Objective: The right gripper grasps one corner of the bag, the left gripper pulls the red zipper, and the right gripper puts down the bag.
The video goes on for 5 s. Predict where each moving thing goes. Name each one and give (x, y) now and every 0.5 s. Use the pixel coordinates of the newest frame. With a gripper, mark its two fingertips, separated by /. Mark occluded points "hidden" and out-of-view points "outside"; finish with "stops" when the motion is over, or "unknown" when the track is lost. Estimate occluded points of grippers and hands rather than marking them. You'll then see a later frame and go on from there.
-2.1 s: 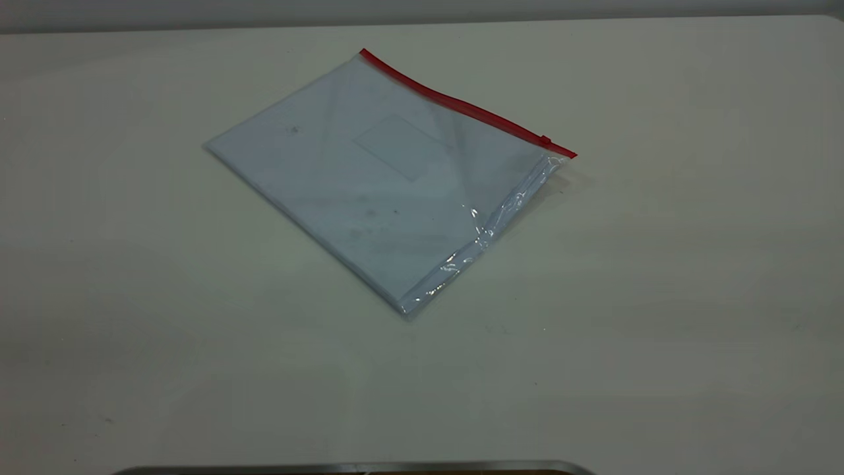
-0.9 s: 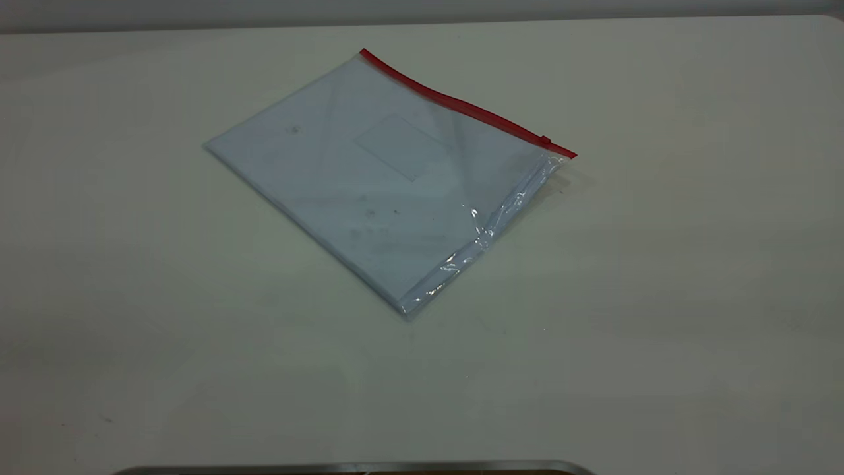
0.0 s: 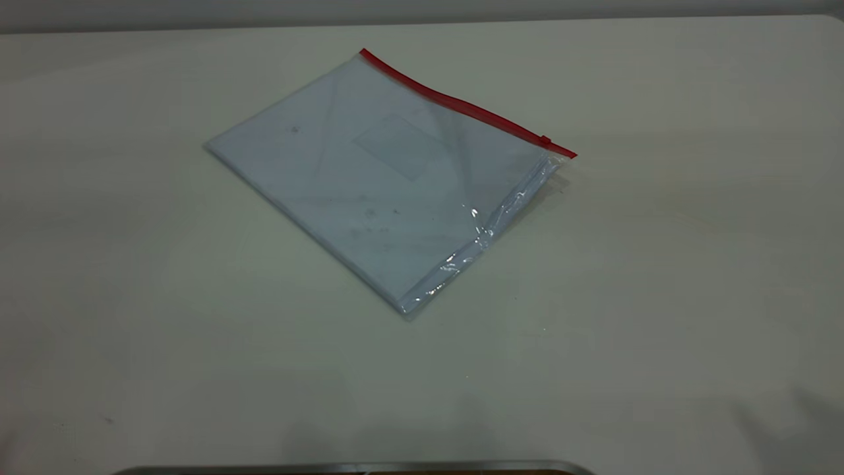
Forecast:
clear plastic bag with red zipper: (388, 175) (388, 175) (388, 175) (388, 175) (376, 193) (393, 208) (392, 209) (347, 209) (317, 210) (320, 209) (340, 195)
robot's left gripper: outside outside outside outside outside outside (275, 11)/(308, 21) (403, 34)/(414, 46) (438, 50)/(446, 63) (443, 57)/(445, 61) (442, 50)/(442, 52)
robot's right gripper: outside outside/(803, 16) (612, 105)/(645, 126) (543, 163)/(574, 178) (502, 156)/(506, 158) (556, 201)/(558, 201) (460, 118)/(461, 116) (441, 118)/(443, 117) (417, 112)/(419, 111) (422, 108)/(424, 107) (441, 88)/(443, 87)

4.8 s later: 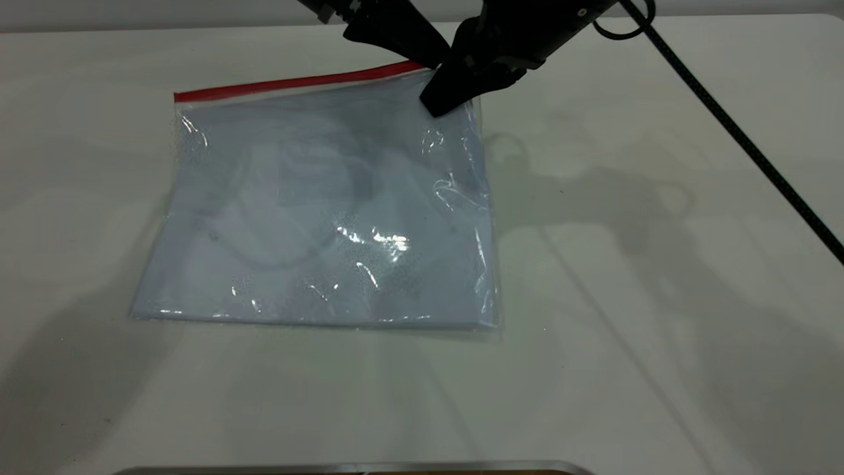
clear plastic bag with red zipper: (326, 203) (371, 178) (416, 154) (459, 122) (474, 117) (462, 166) (454, 195) stops
robot's left gripper: (445, 55)/(446, 57) (415, 37)/(416, 38) (343, 51)/(345, 53) (268, 78)/(270, 80) (252, 78)/(254, 80) outside outside outside outside outside outside
robot's right gripper: (432, 100)/(433, 99) (468, 46)/(470, 46) (507, 1)/(509, 1) outside outside (550, 94)/(556, 94) (670, 154)/(701, 157) (658, 71)/(682, 82) outside outside outside

